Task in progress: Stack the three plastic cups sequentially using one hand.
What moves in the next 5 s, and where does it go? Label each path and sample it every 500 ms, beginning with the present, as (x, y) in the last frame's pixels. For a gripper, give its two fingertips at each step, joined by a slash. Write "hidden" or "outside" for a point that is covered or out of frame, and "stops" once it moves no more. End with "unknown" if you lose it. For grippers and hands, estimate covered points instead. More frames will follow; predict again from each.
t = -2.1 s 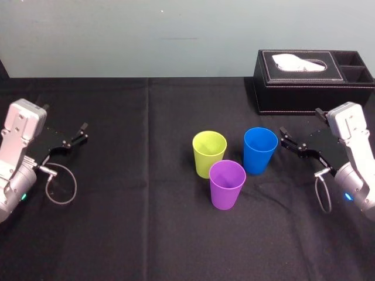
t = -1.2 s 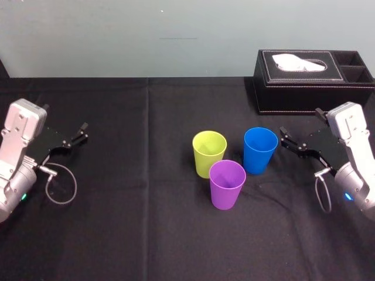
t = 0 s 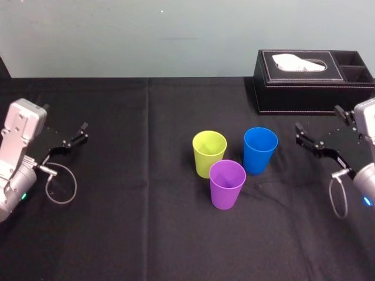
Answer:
blue plastic cup: (260, 150) (260, 150) (260, 150) (260, 150) (260, 150) (260, 150) (260, 150) (260, 149) (260, 145) (259, 126) (242, 102)
robot's right gripper: (298, 125)/(334, 111) (291, 161)/(324, 146) (261, 169)/(292, 153) (253, 169)/(283, 155) (247, 164)/(277, 149) (242, 154)/(271, 141) (242, 148)/(272, 135) (243, 147)/(271, 135) (245, 146)/(268, 137) (245, 125)/(267, 114) (227, 96)/(249, 83)

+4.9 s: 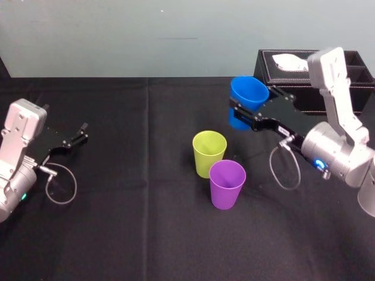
blue plastic cup: (247, 102) (221, 104) (215, 119) (214, 125) (213, 129) (212, 132) (210, 137) (210, 140) (209, 149) (206, 149) (205, 150)
robot's right gripper: (230, 99)/(253, 87) (204, 103)/(225, 88) (200, 120)/(220, 105) (198, 124)/(218, 108) (197, 126)/(217, 110) (198, 132)/(217, 116) (196, 138)/(215, 122) (196, 138)/(215, 122) (193, 141)/(219, 120) (199, 134)/(227, 113) (242, 151)/(270, 127)

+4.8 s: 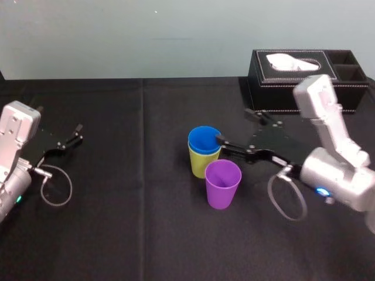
robot's right gripper: (221, 137)/(249, 115) (259, 180)/(286, 155) (254, 209)/(277, 180) (233, 216)/(255, 189) (223, 206)/(246, 181) (221, 201)/(245, 177) (217, 199)/(240, 175) (211, 196)/(235, 172) (211, 192)/(236, 168) (209, 189)/(234, 166) (210, 188)/(233, 167)

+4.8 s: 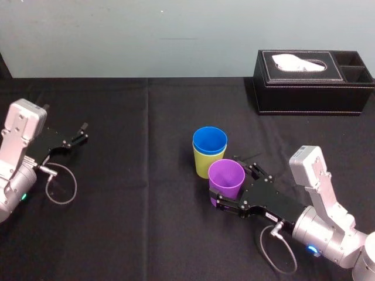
purple plastic cup: (226, 183) (225, 183) (227, 178) (233, 152) (228, 120) (215, 112) (210, 113) (208, 118) (208, 126) (208, 133) (209, 137)
robot's right gripper: (209, 189)/(234, 166) (212, 186)/(231, 168) (213, 185)/(231, 167) (221, 162)/(241, 144) (212, 115)/(233, 97) (200, 110)/(220, 93) (196, 112)/(216, 95) (194, 118)/(213, 101) (194, 125)/(212, 108) (196, 135)/(214, 118) (197, 138)/(215, 122)

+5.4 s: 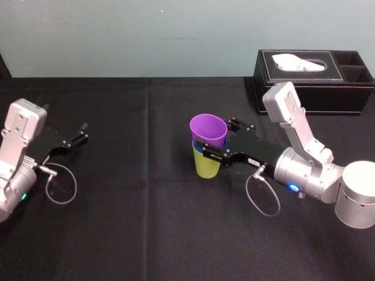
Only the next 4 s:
purple plastic cup: (208, 138) (209, 142) (210, 145) (206, 145) (205, 145) (207, 146) stops
robot's right gripper: (196, 140)/(214, 123) (195, 140)/(215, 122) (193, 143)/(218, 120) (201, 131)/(228, 110) (233, 118)/(265, 103) (239, 125)/(271, 111) stops

